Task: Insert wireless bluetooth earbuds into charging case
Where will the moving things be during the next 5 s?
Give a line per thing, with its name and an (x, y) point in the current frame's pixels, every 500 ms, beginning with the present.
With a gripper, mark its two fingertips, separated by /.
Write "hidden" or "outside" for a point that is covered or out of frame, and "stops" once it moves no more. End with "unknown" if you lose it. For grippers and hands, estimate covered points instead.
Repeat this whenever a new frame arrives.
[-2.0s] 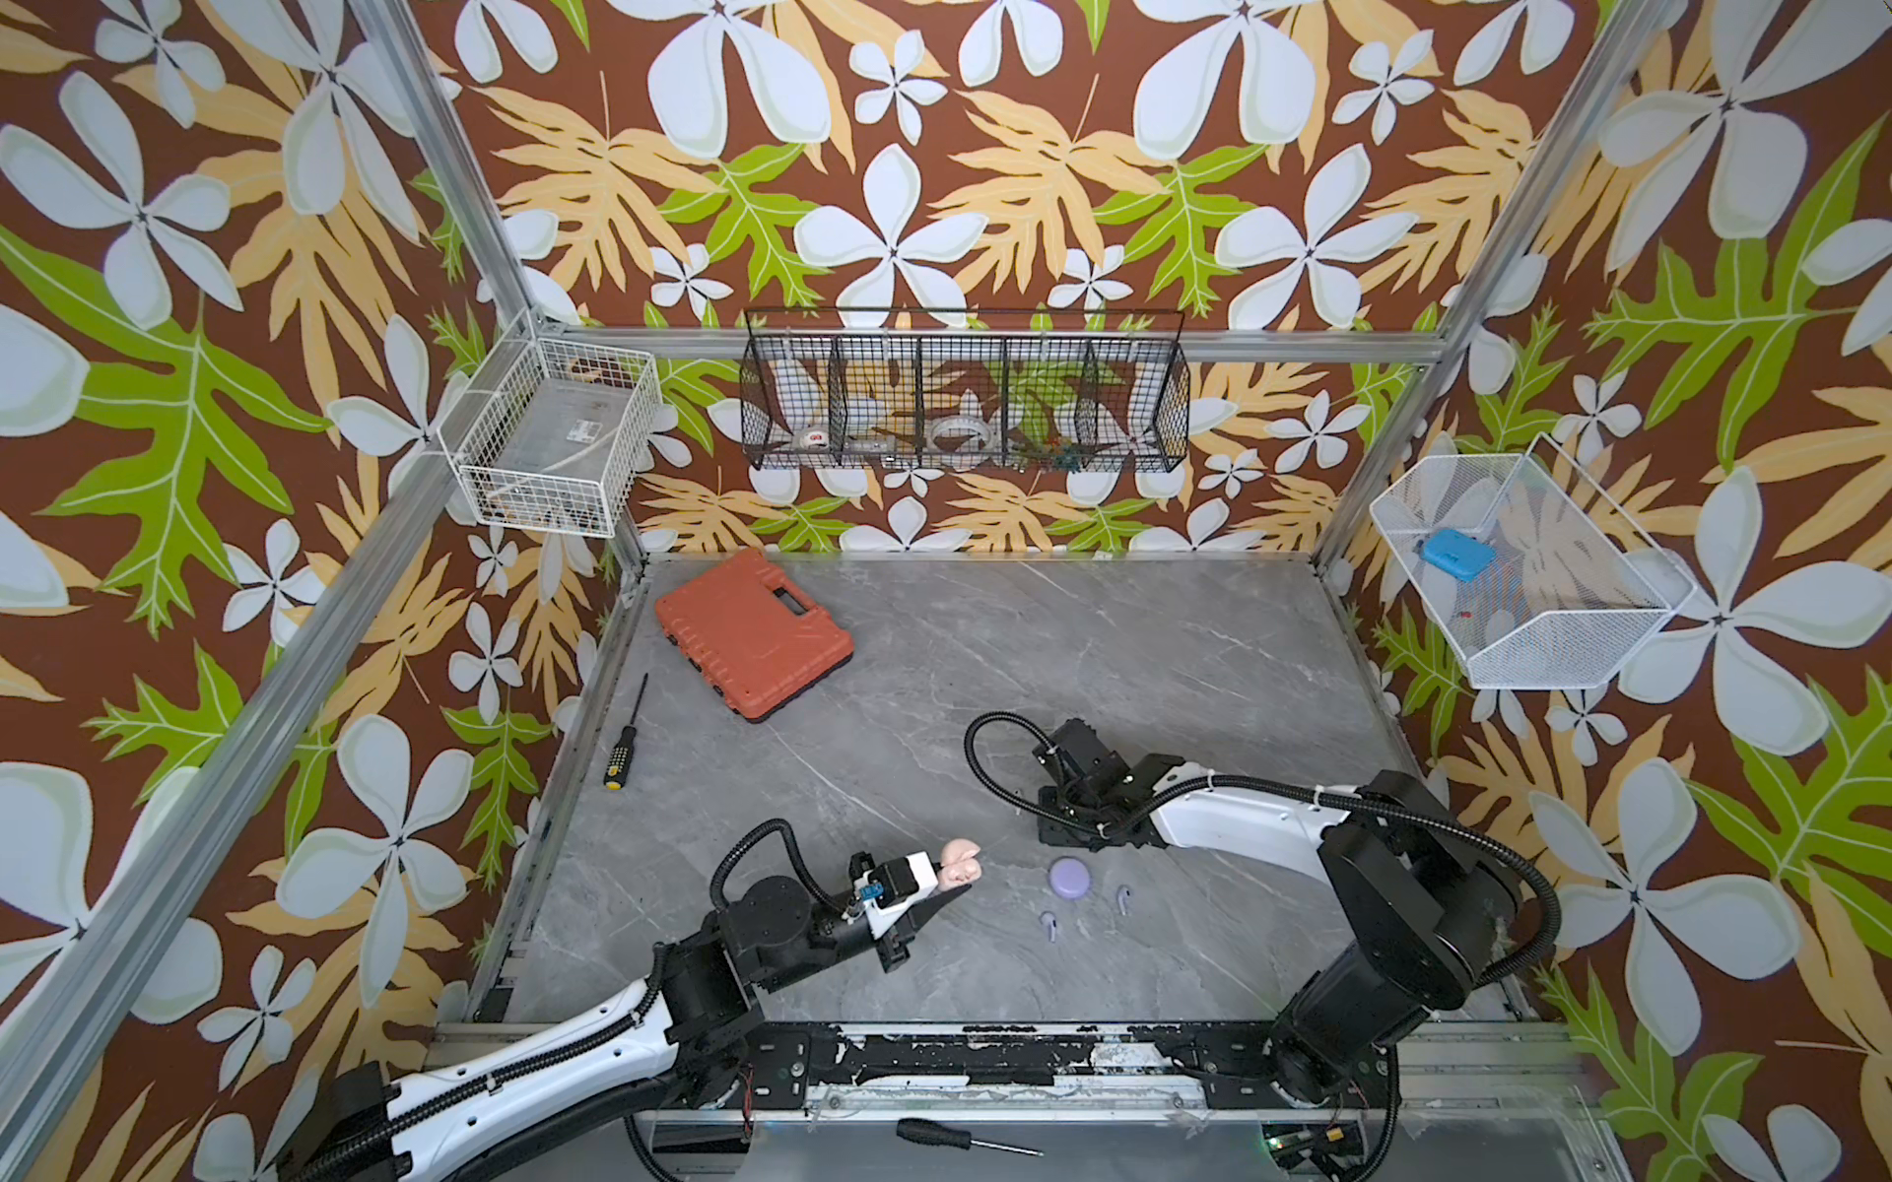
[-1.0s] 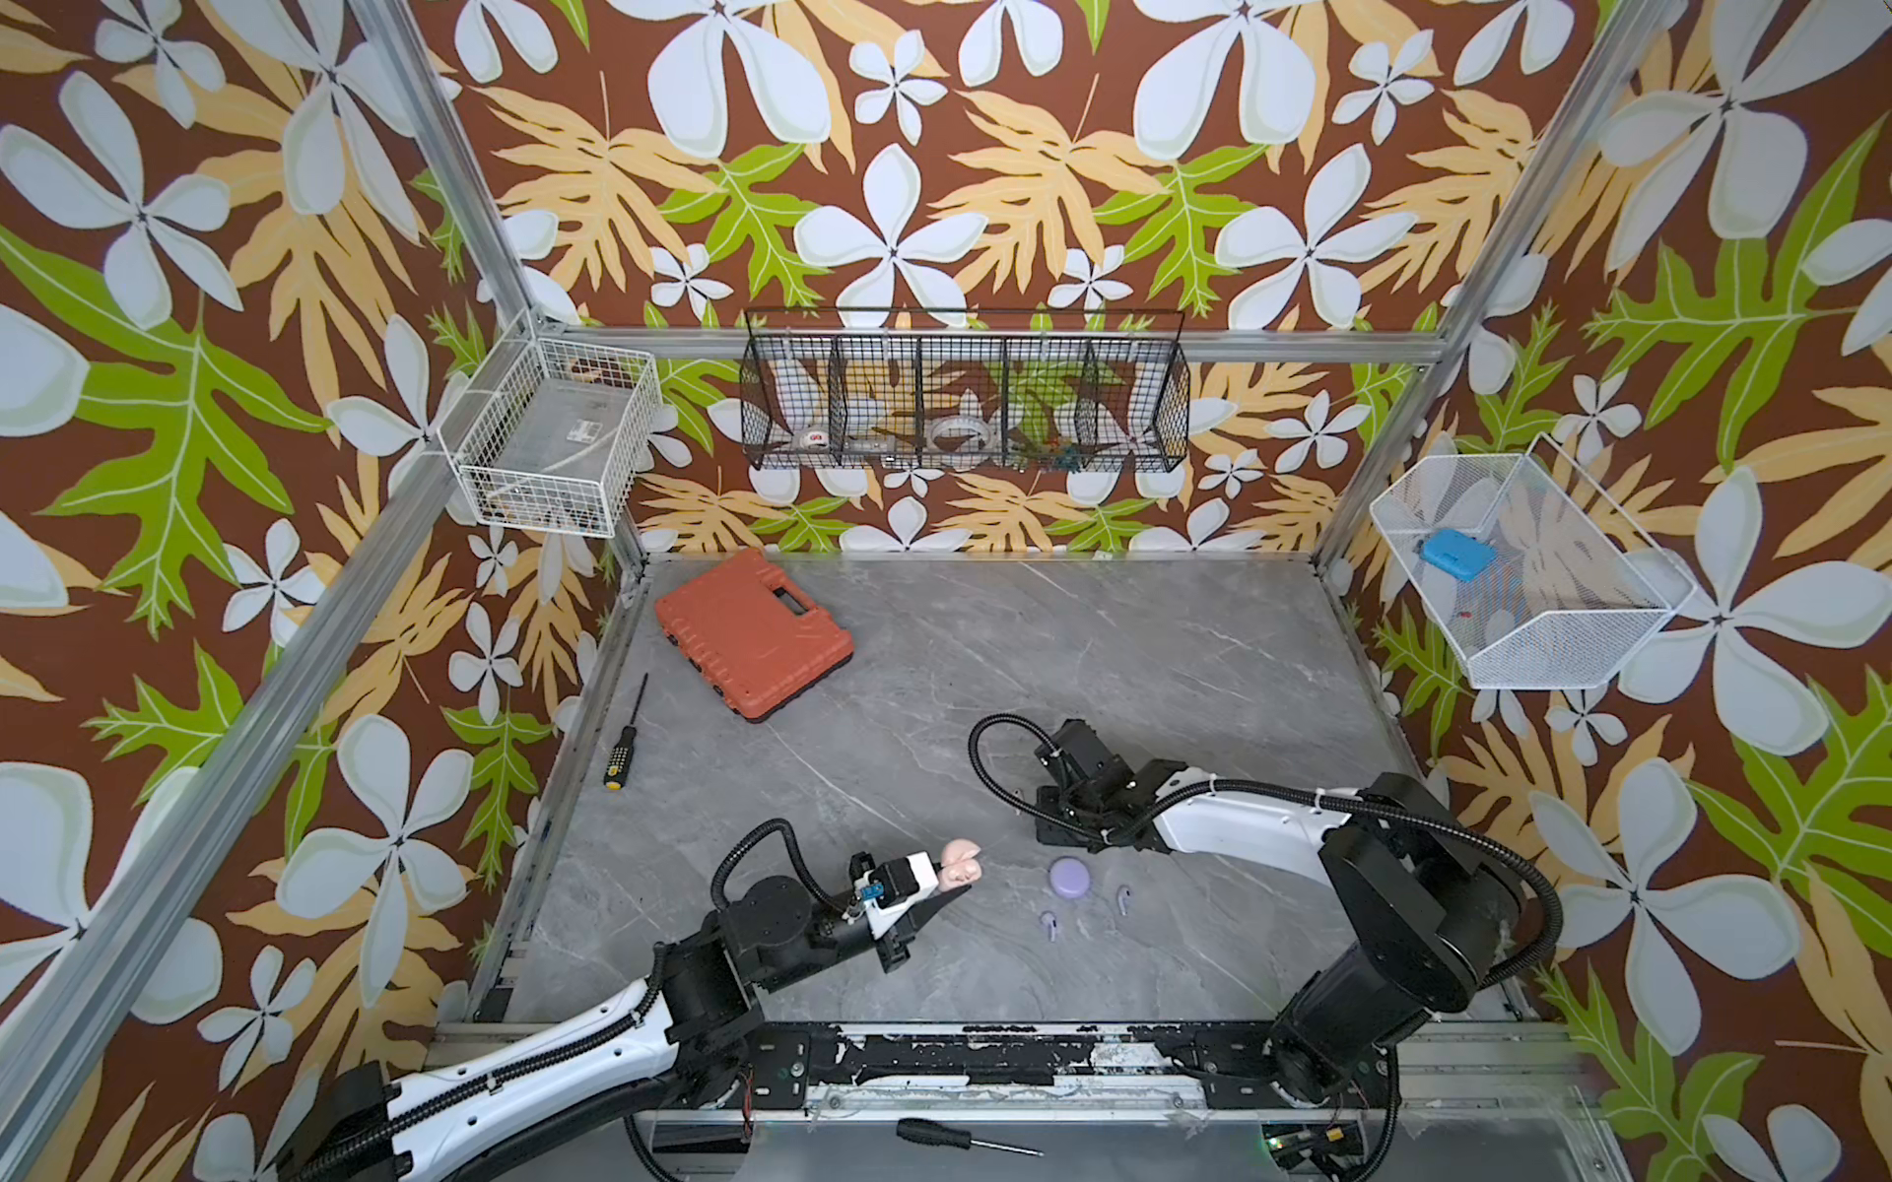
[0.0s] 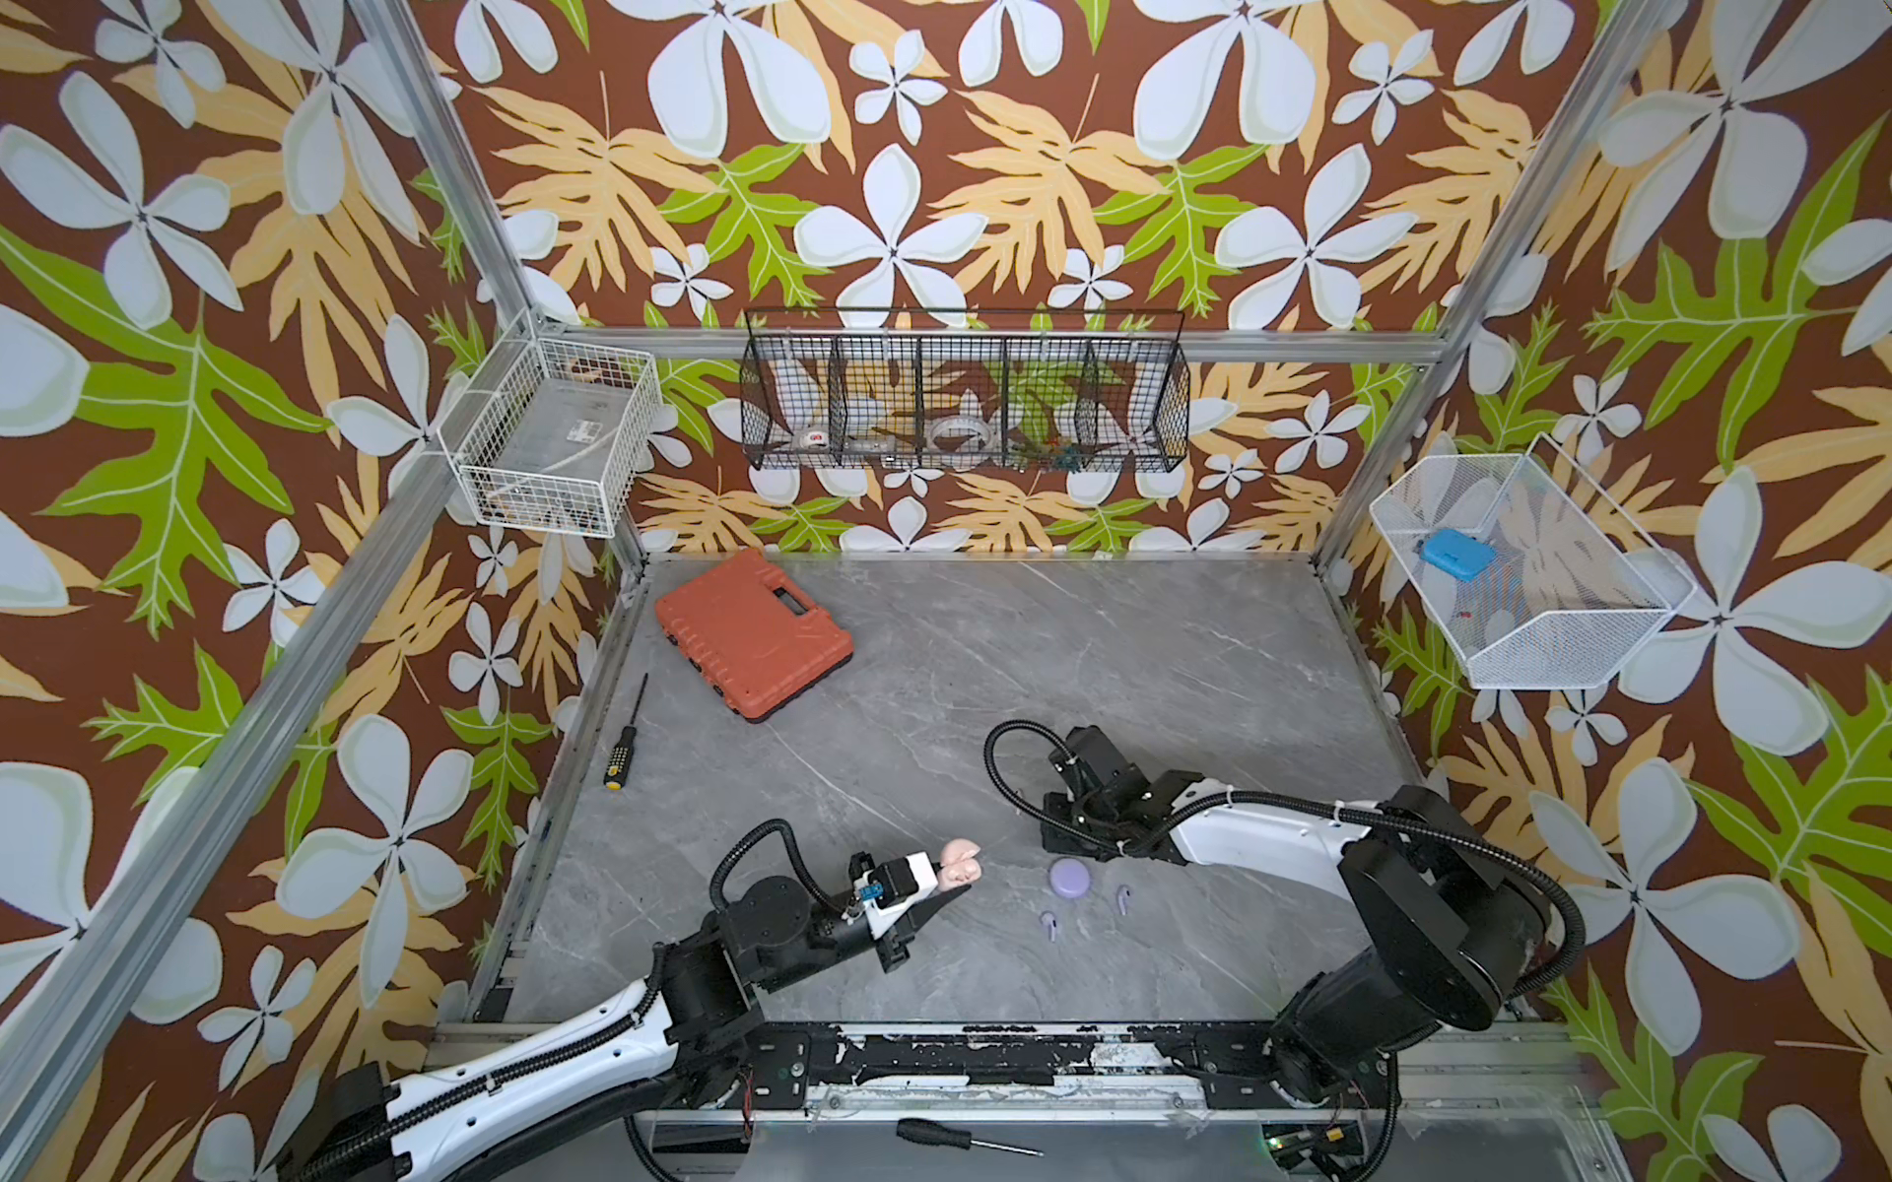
pink charging case: (961, 863) (961, 863) (955, 844) (950, 825) (935, 805) (908, 786) (894, 787) stops
robot's left gripper: (959, 865)/(966, 883) (959, 866)/(967, 884) (960, 867)/(968, 885) (959, 861)/(967, 878) (944, 821)/(955, 833) (902, 795)/(915, 802) (897, 796)/(911, 807) stops
robot's right gripper: (1044, 829)/(1057, 830) (1042, 820)/(1055, 822) (1040, 812)/(1052, 814) (1042, 802)/(1055, 804) (1043, 789)/(1055, 790) (1026, 823)/(1045, 821) (986, 854)/(1017, 854) (978, 852)/(1003, 852) stops

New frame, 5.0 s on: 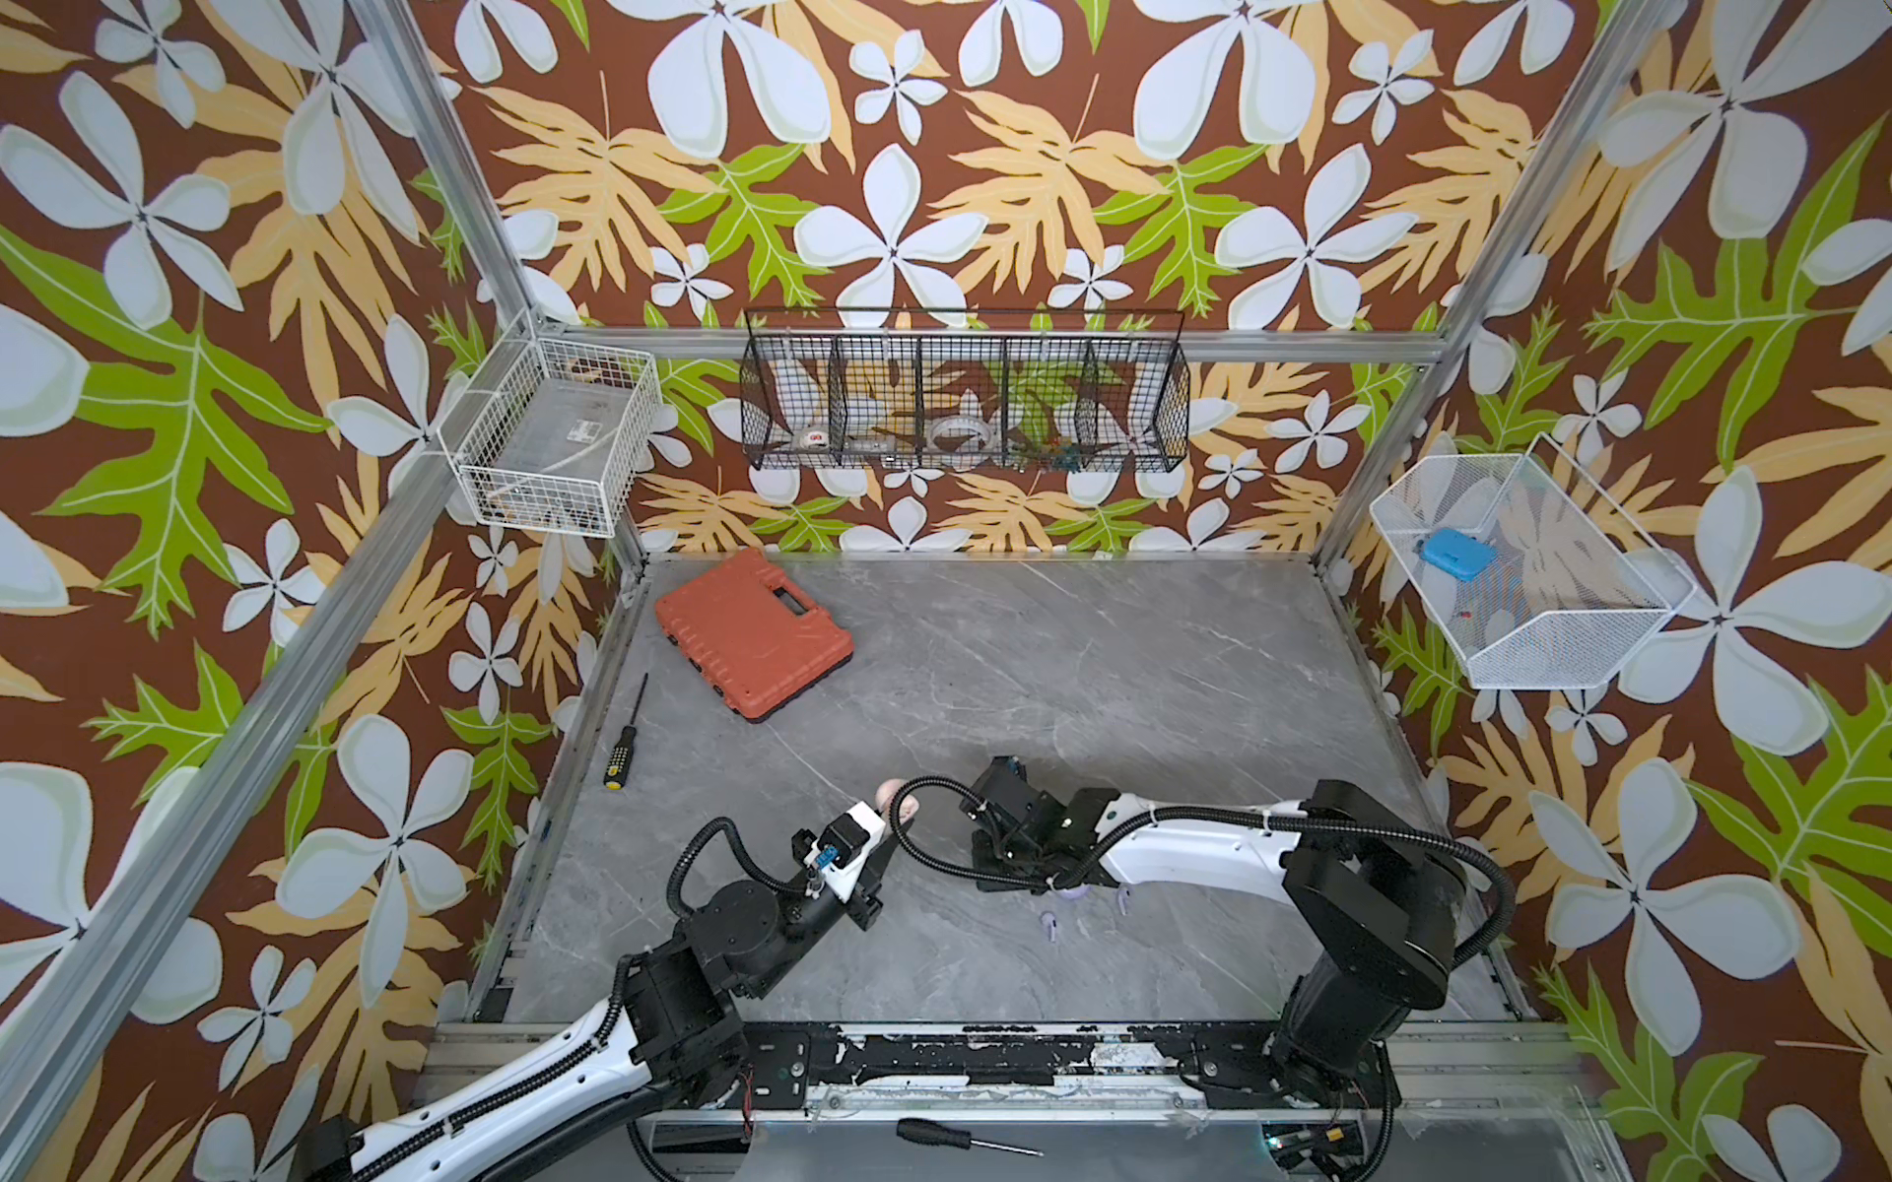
pink charging case: (896, 801) (899, 804) (912, 811) (931, 817) (936, 815) (937, 812) (937, 809) (928, 806) (922, 802) (921, 815) (920, 829)
robot's left gripper: (897, 807)/(910, 820) (899, 809)/(912, 821) (916, 818)/(928, 831) (934, 825)/(945, 838) (939, 822)/(950, 835) (941, 817)/(952, 829) (941, 817)/(952, 829) (934, 812)/(945, 824) (929, 806)/(940, 819) (919, 823)/(929, 839) (920, 833)/(930, 849)
robot's right gripper: (985, 865)/(997, 864) (994, 858)/(1006, 858) (994, 828)/(1006, 828) (996, 799)/(1008, 799) (977, 789)/(988, 788) (951, 789)/(961, 787) (940, 787)/(949, 786) (934, 794)/(944, 793) (939, 788)/(965, 785) (1037, 761)/(1070, 765) (1002, 780)/(1028, 781)

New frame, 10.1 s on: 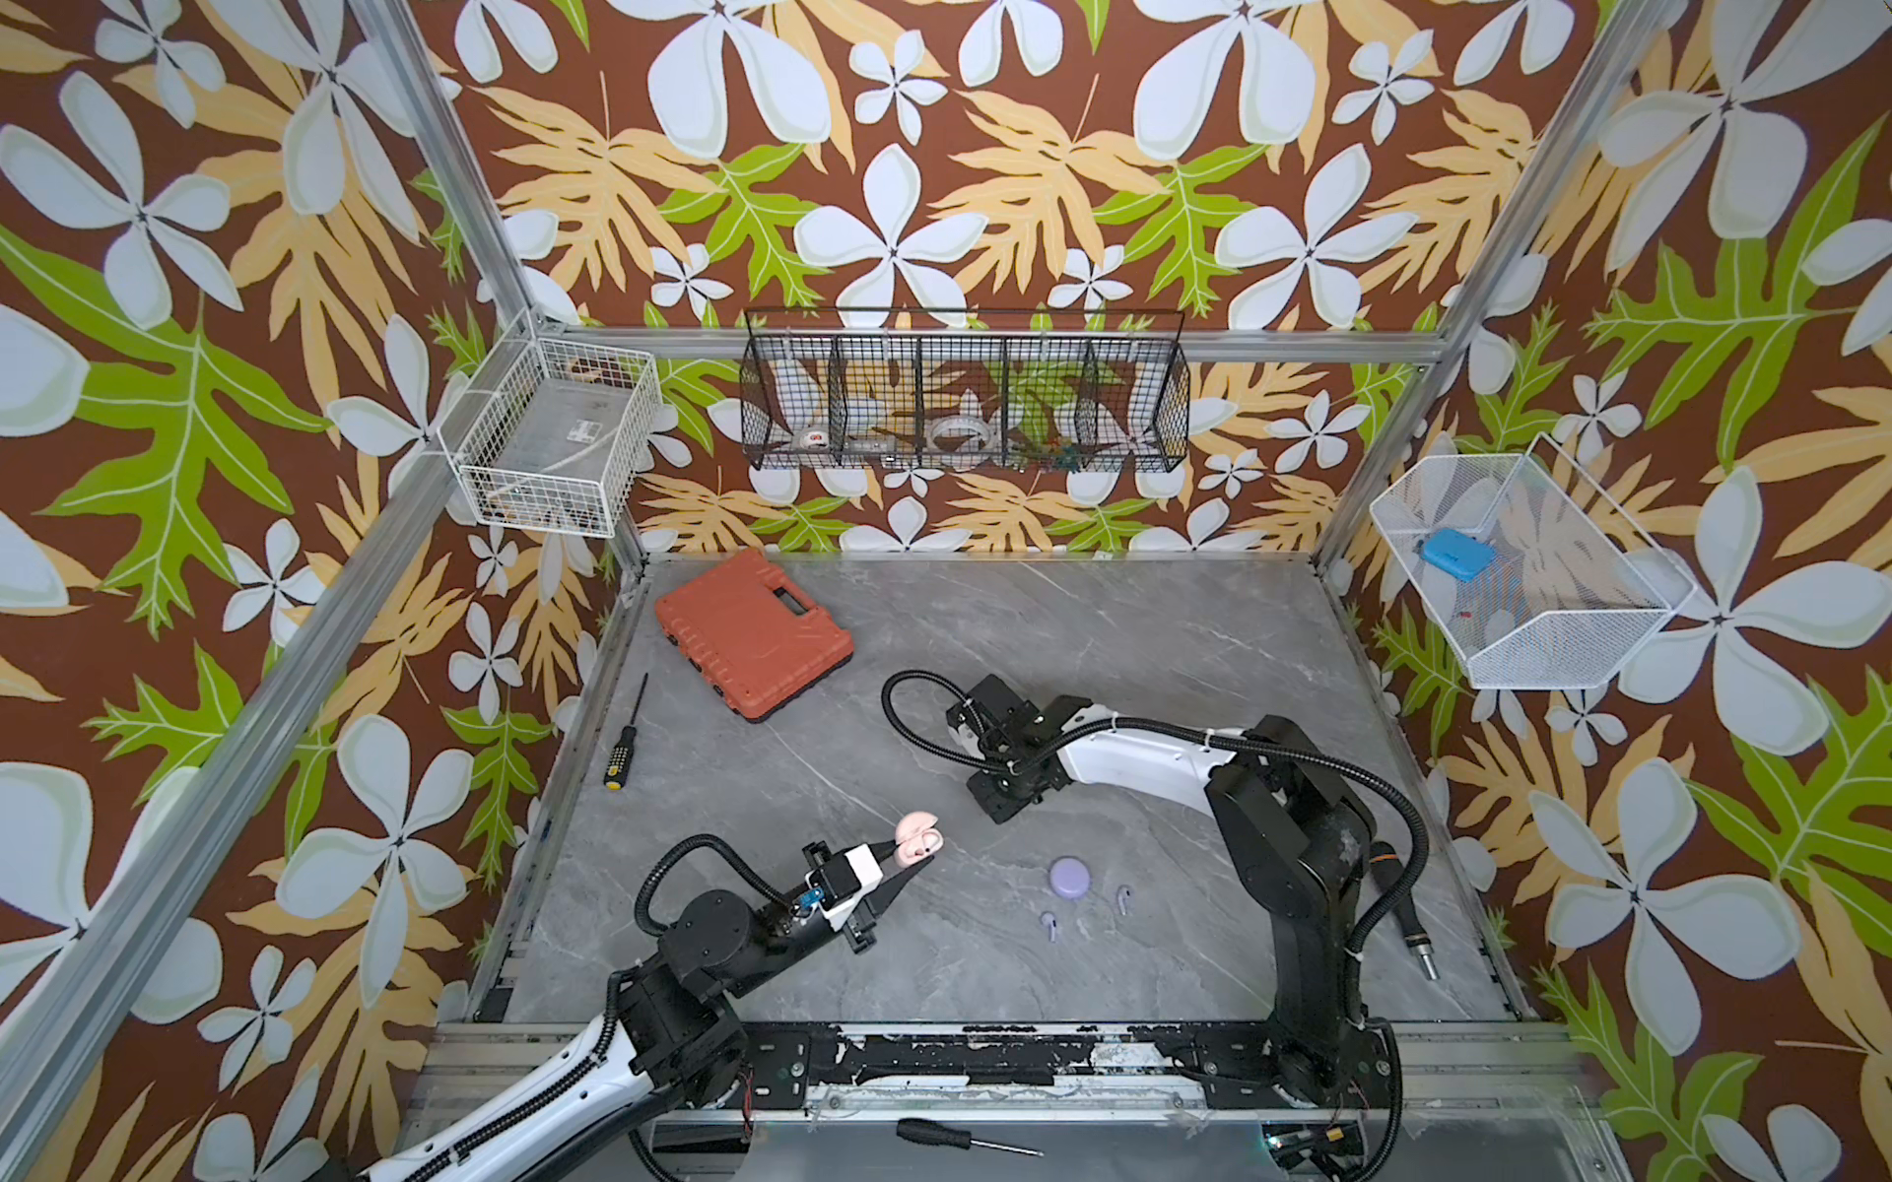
robot's right gripper: (993, 800)/(1004, 792) (994, 800)/(1006, 792) (999, 800)/(1013, 792) (1005, 799)/(1017, 794) (1010, 799)/(1019, 795) (1017, 811)/(1024, 808) (1006, 791)/(1013, 789) (974, 776)/(982, 773) (938, 794)/(945, 789) (911, 817)/(917, 811) (905, 823)/(911, 816)

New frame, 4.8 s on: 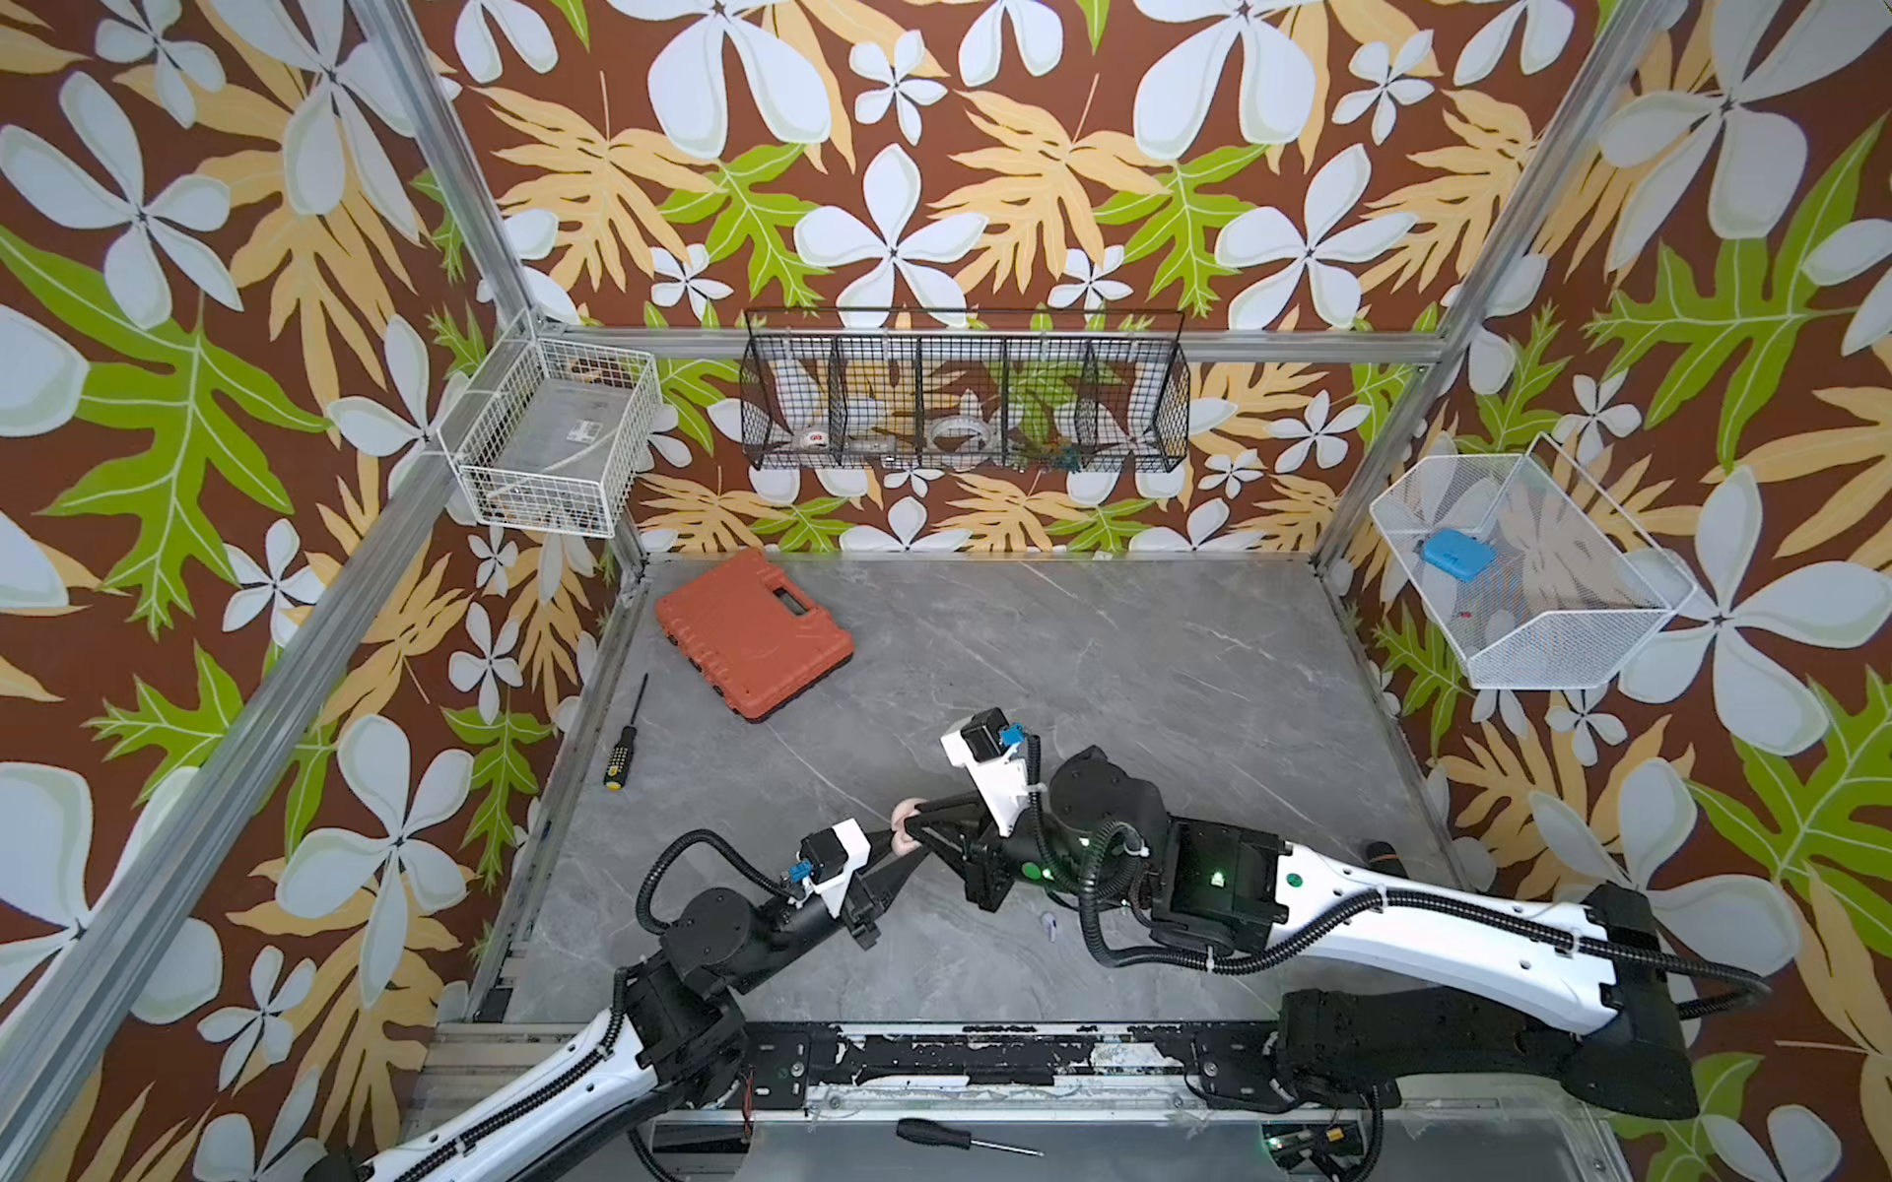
pink charging case: (911, 824) (911, 821) (910, 821) (909, 821) (908, 821) (905, 820) (905, 819) (906, 819) (910, 821) (923, 841) (937, 875)
pink earbud: hidden hidden hidden hidden hidden hidden hidden hidden hidden (932, 848) (946, 884)
pink earbud: (908, 824) (905, 824) (903, 824) (901, 824) (899, 824) (899, 824) (899, 824) (900, 824) (904, 827) (917, 847) (931, 881)
robot's left gripper: (920, 826)/(930, 842) (919, 825)/(929, 840) (918, 824)/(928, 840) (918, 824)/(928, 839) (917, 824)/(927, 839) (916, 823)/(927, 838) (916, 823)/(927, 838) (915, 822)/(926, 837) (916, 823)/(926, 838) (930, 844)/(939, 861) (948, 881)/(953, 900)
robot's right gripper: (907, 823)/(913, 817) (900, 824)/(907, 818) (899, 822)/(905, 815) (894, 823)/(901, 817) (898, 822)/(905, 815) (899, 821)/(905, 814) (899, 824)/(906, 816) (896, 828)/(909, 815) (903, 822)/(933, 790) (948, 808)/(1005, 756) (931, 839)/(973, 787)

